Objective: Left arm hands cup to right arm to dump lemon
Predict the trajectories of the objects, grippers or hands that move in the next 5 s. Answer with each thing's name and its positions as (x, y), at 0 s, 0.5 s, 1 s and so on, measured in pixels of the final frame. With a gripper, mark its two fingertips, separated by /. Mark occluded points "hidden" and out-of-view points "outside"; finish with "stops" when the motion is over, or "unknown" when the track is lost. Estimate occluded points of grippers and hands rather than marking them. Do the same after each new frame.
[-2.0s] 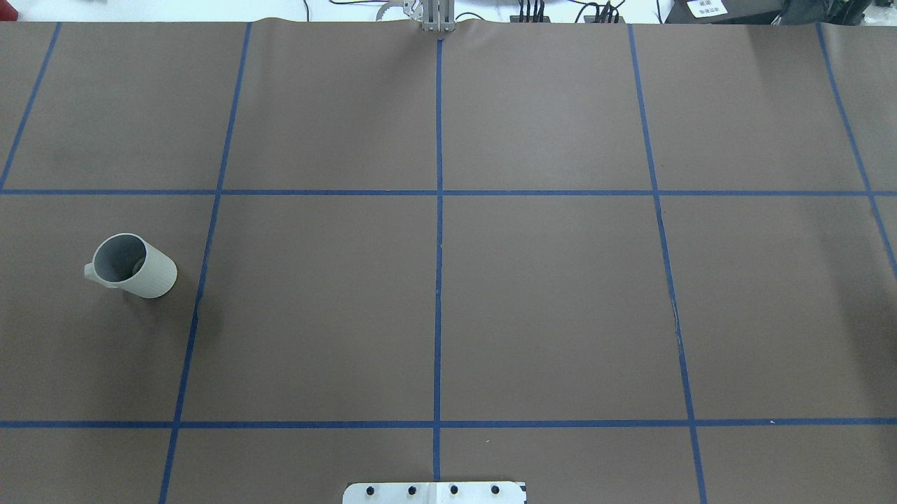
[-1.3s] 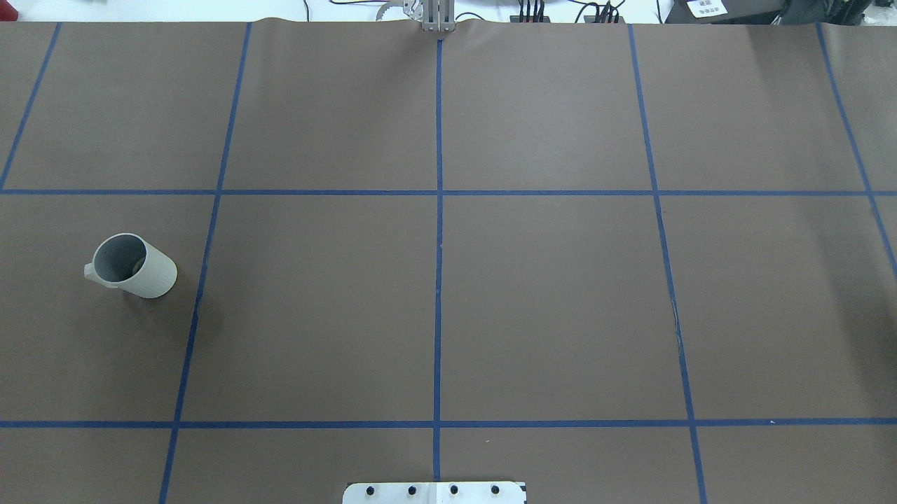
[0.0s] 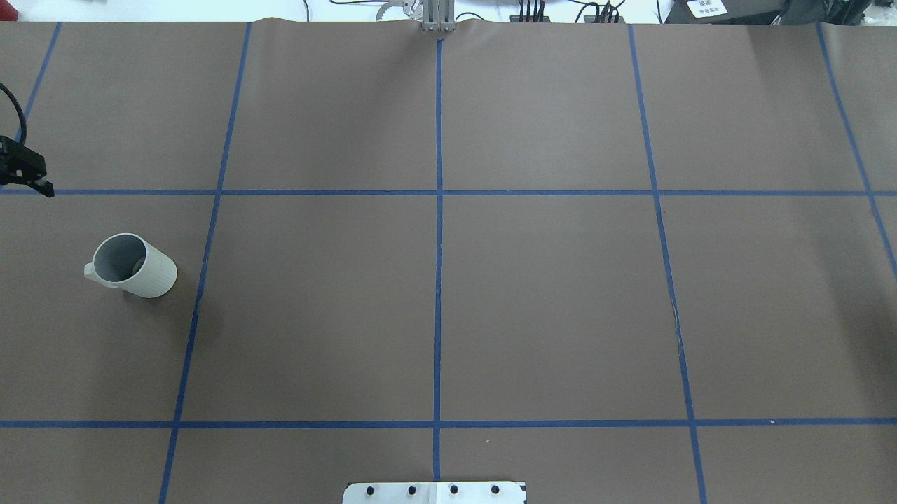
white mug: (135, 267) (135, 267) (135, 267) (135, 267) (135, 267) (136, 269) (138, 270) (148, 253) (188, 209) (227, 164) (265, 129)
robot's left gripper: outside/(48, 193) (30, 265)/(91, 232) (44, 278)/(100, 242) (64, 285)/(115, 250) (78, 291)/(123, 261) (91, 293)/(123, 272) (109, 288)/(111, 286) (101, 270)/(104, 268) (119, 220)/(122, 218) (177, 170)/(180, 168) (231, 128)/(233, 127)
robot's right gripper: outside outside outside outside outside outside outside outside outside (837, 88)/(883, 72) (702, 78)/(746, 57)

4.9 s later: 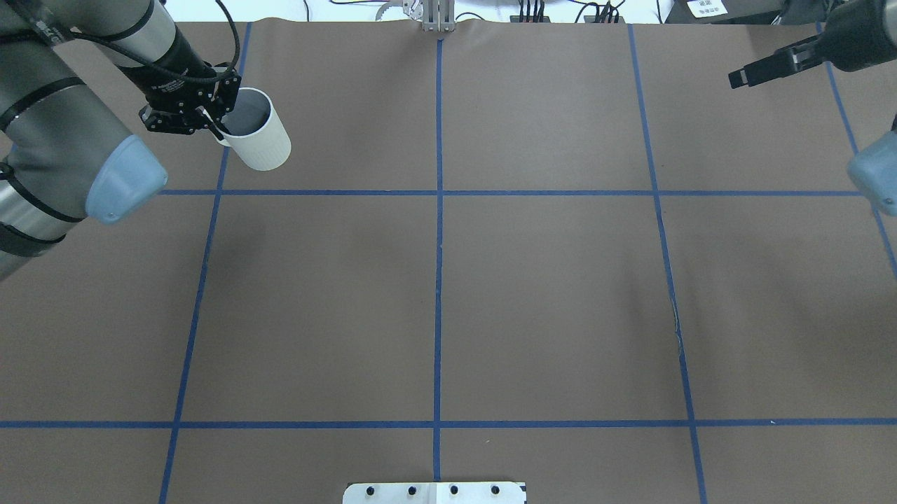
white mug: (256, 130) (290, 123) (321, 109) (355, 81) (388, 85) (408, 103) (415, 113) (421, 119) (427, 123) (433, 125) (437, 127)
robot's left gripper: (222, 135)/(225, 134) (259, 114)/(261, 113) (284, 111)/(286, 110) (321, 83)/(324, 81) (357, 86)/(360, 84) (375, 105)/(378, 103) (383, 116)/(386, 115) (388, 123)/(391, 121) (395, 130)/(397, 128) (401, 135)/(403, 134) (404, 140)/(407, 139)
robot's right gripper: (733, 79)/(777, 60) (610, 90)/(651, 61) (494, 128)/(538, 93) (432, 167)/(479, 128) (416, 166)/(462, 125) stops

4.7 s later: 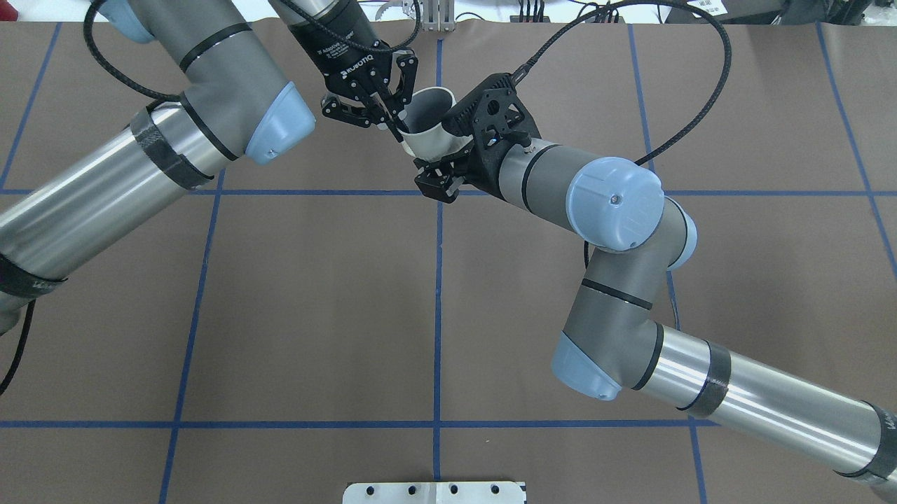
white mug: (436, 126) (437, 127) (437, 127) (437, 129) (456, 121) (558, 88) (706, 81) (815, 129) (872, 190) hidden hidden
robot's left gripper: (403, 138)/(406, 136) (404, 141)/(407, 139) (404, 141)/(407, 139) (387, 147)/(423, 128) (365, 137)/(421, 105) (334, 101)/(388, 67) (313, 97)/(366, 65) (305, 101)/(357, 71) stops
robot's right gripper: (419, 161)/(464, 121) (419, 161)/(464, 122) (419, 161)/(464, 123) (423, 161)/(464, 127) (436, 155)/(478, 122) (532, 114)/(576, 83) (681, 107)/(733, 85) (795, 152)/(848, 135) (873, 212)/outside outside outside

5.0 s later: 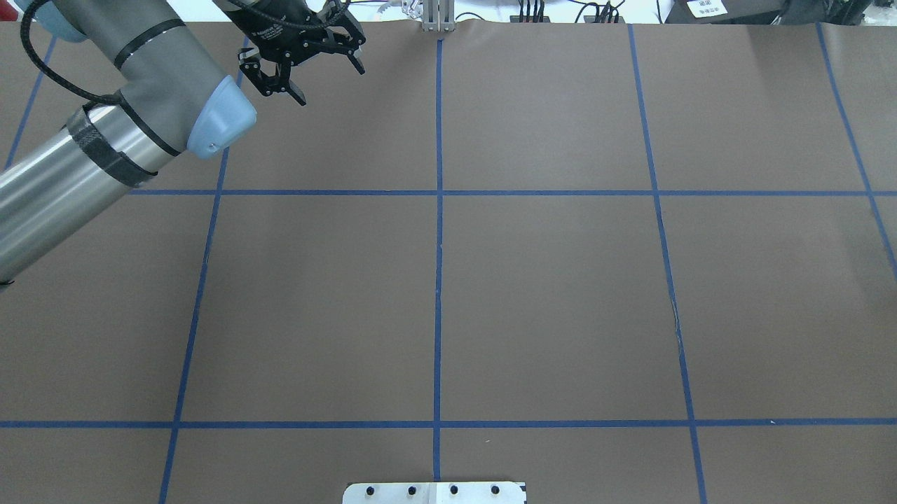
robot's left gripper: (306, 100)/(359, 72) (296, 88)/(350, 69) (265, 89)/(320, 86) (260, 94)/(314, 93) (259, 94)/(314, 93) (258, 93)/(313, 92) (258, 92)/(313, 91) (260, 93)/(315, 92) (265, 102)/(323, 104) stops

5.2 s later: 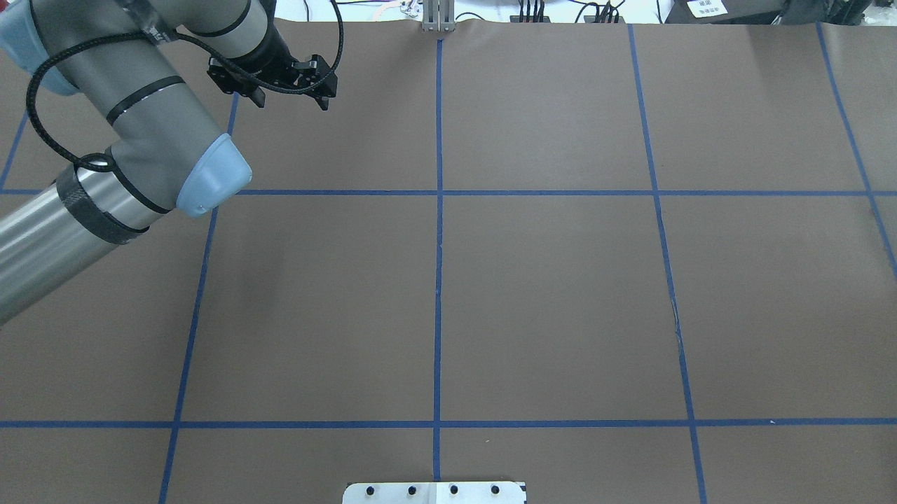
white mug: hidden hidden hidden hidden hidden hidden hidden hidden hidden (887, 62) (804, 37)
robot's left gripper: (266, 103)/(323, 105) (265, 102)/(323, 105) (268, 105)/(325, 108) (269, 105)/(327, 108) (269, 106)/(327, 109) (270, 108)/(328, 111) (272, 114)/(329, 118) (270, 117)/(327, 121) stops
robot's right gripper: outside outside outside outside outside outside outside outside outside outside (777, 67)/(831, 37)

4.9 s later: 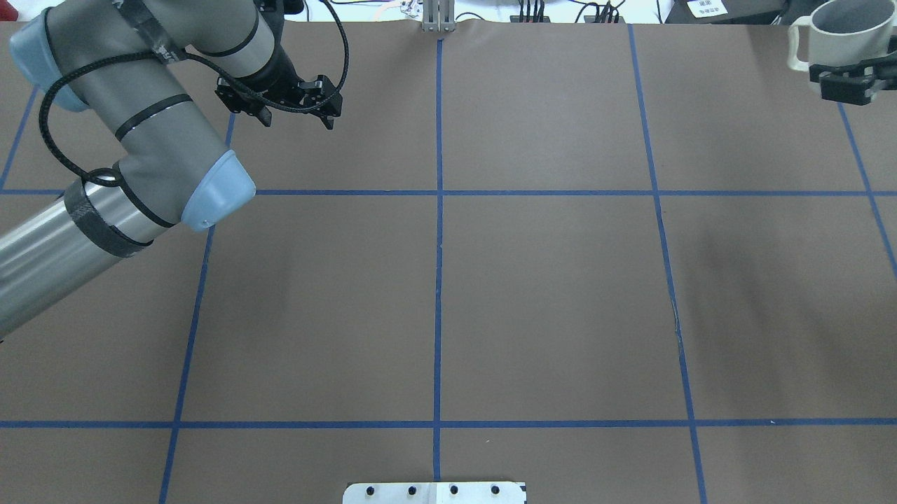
white mug: (846, 36) (677, 39) (556, 78) (500, 113) (479, 125) (469, 127) stops
robot's left gripper: (272, 122)/(329, 124) (284, 125)/(341, 123) (307, 115)/(363, 100) (323, 105)/(376, 75) (334, 100)/(385, 64) (354, 117)/(406, 82) (383, 133)/(435, 100) (405, 140)/(451, 113) (416, 143)/(450, 123) (422, 148)/(449, 133) (427, 148)/(446, 137)
robot's right gripper: (814, 67)/(869, 40) (655, 67)/(707, 36) (533, 108)/(585, 81) (482, 144)/(534, 118) (450, 157)/(504, 131) stops

